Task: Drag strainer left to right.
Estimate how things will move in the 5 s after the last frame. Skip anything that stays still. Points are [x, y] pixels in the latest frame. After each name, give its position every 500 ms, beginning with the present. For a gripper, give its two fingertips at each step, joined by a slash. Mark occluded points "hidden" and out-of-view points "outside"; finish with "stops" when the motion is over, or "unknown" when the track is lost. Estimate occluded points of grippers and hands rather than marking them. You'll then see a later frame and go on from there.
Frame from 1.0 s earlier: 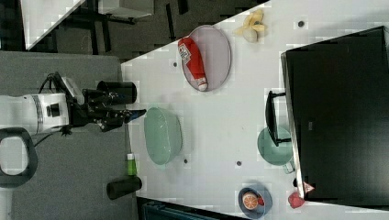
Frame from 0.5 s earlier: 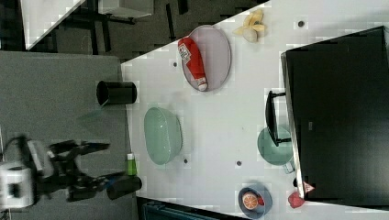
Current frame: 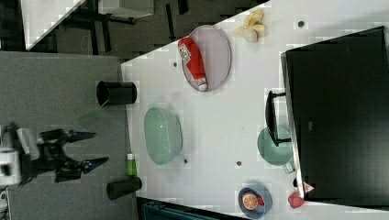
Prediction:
green oval strainer: [163, 136] [163, 136] [163, 136] [164, 136] [166, 136] [167, 136] [172, 135] [178, 134] [188, 133] [202, 132] [217, 131]
black robot gripper: [96, 134]/[109, 159] [110, 137]/[120, 159] [125, 140]/[131, 160] [149, 132]/[154, 154] [170, 126]/[174, 149] [170, 123]/[175, 145] [175, 121]/[180, 144] [184, 120]/[187, 144] [194, 119]/[197, 145] [211, 117]/[213, 145] [228, 116]/[229, 145]

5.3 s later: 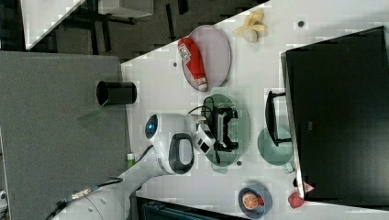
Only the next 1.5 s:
black robot gripper: [238, 115]/[238, 145] [237, 114]/[237, 144] [169, 120]/[177, 148] [109, 125]/[125, 152]

